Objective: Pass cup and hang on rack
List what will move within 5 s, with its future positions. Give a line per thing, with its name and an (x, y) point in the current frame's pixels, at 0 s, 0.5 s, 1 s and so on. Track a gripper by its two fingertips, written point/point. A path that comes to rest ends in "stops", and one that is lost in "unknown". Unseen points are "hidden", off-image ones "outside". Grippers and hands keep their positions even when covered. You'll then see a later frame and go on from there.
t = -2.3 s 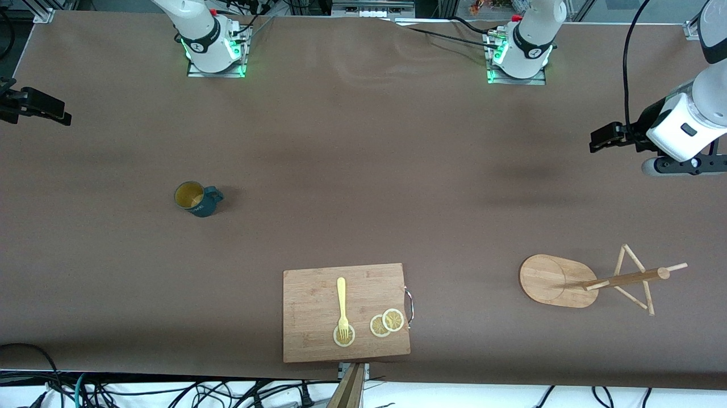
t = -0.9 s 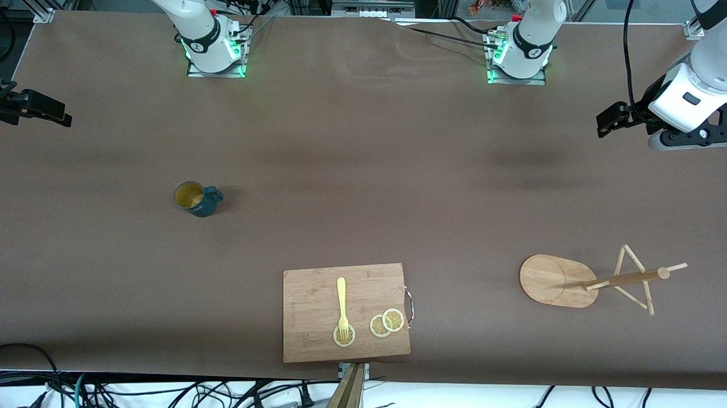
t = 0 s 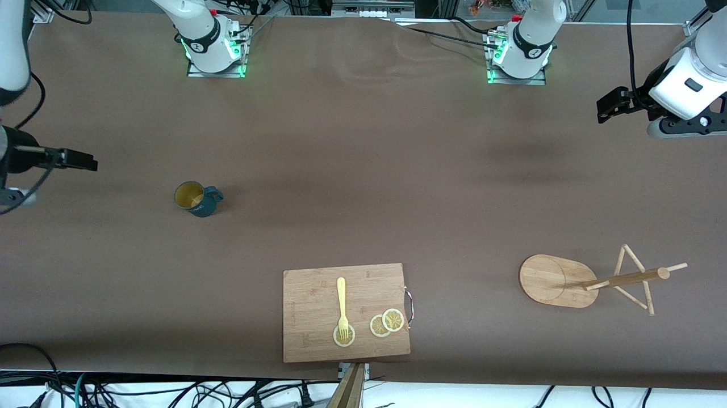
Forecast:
teal mug with yellow interior: (198, 199) (198, 199) (198, 199) (198, 199) (198, 200) (204, 208) (277, 206) (348, 202) (375, 196) (387, 188) (399, 181)
robot's left gripper: (601, 118)/(647, 116) (612, 125)/(656, 124) (612, 124)/(657, 122) (615, 122)/(660, 120) (617, 122)/(662, 120) (617, 122)/(662, 120) (616, 124)/(661, 122) (615, 124)/(660, 121) (612, 128)/(655, 124) (598, 133)/(639, 128) (584, 132)/(624, 127)
robot's right gripper: (50, 162)/(93, 165) (101, 201)/(137, 202) (141, 206)/(172, 206) (155, 200)/(184, 200) (171, 200)/(181, 200) (175, 206)/(176, 206) (249, 204)/(250, 204) (335, 194)/(337, 195) (378, 179)/(379, 180) (384, 174)/(386, 174) (369, 169)/(392, 173)

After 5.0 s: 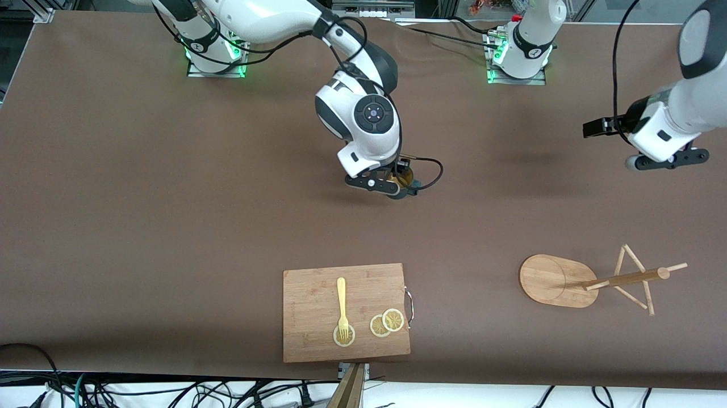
robot's left gripper: (586, 132)/(625, 127) (572, 121)/(609, 118) (583, 121)/(614, 131) (578, 128)/(593, 153) (522, 138)/(526, 168) (462, 142)/(462, 171) (426, 146)/(428, 175) (415, 161)/(417, 190) (416, 168)/(419, 197) (409, 169)/(412, 198) (403, 171)/(405, 194)
robot's right gripper: (371, 169)/(393, 174) (297, 180)/(335, 180) (169, 199)/(213, 193) (59, 173)/(108, 174) (5, 125)/(57, 130) (12, 123)/(62, 124) stops

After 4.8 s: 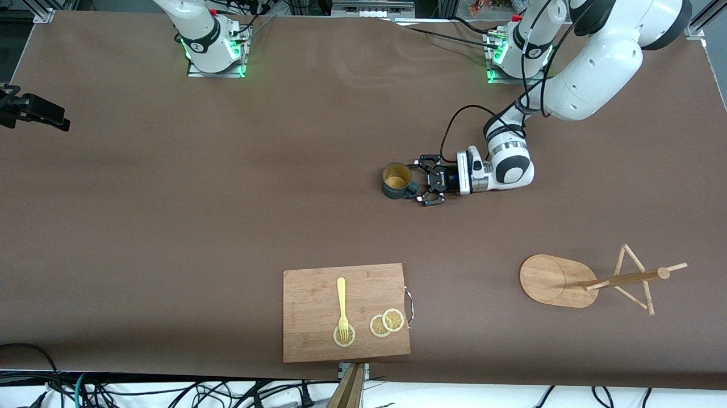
teal mug with yellow interior: (399, 181) (391, 181) (399, 175) (458, 167) (512, 155) (566, 160) (594, 183) (602, 206) (609, 225) (614, 234) (618, 243)
robot's left gripper: (405, 169)/(407, 196) (402, 179)/(402, 187) (409, 173)/(409, 180) (469, 168)/(469, 176) (531, 149)/(530, 157) (577, 152)/(575, 158) (612, 176)/(608, 181) (616, 206)/(611, 208) (627, 214)/(621, 215) (631, 223)/(625, 222) (637, 235)/(631, 232)

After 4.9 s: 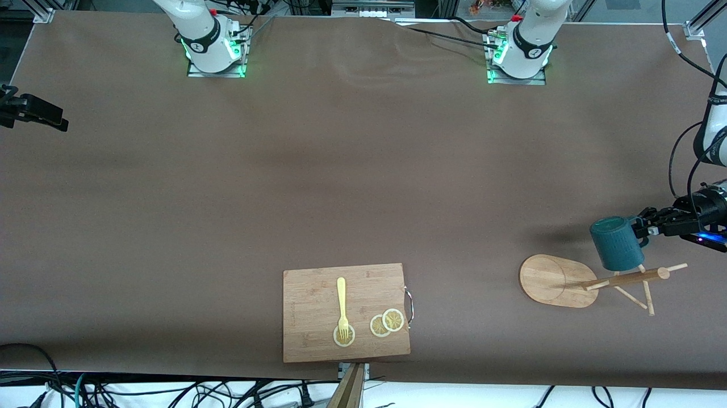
robot's left gripper: (635, 233)/(628, 231) (646, 238)/(639, 236) (667, 242)/(643, 232) (704, 210)/(687, 202) outside (707, 86)/outside (677, 91)/(721, 92) (677, 91)/(721, 92) (670, 95)/(715, 96) (666, 114)/(711, 110) (624, 120)/(669, 114)

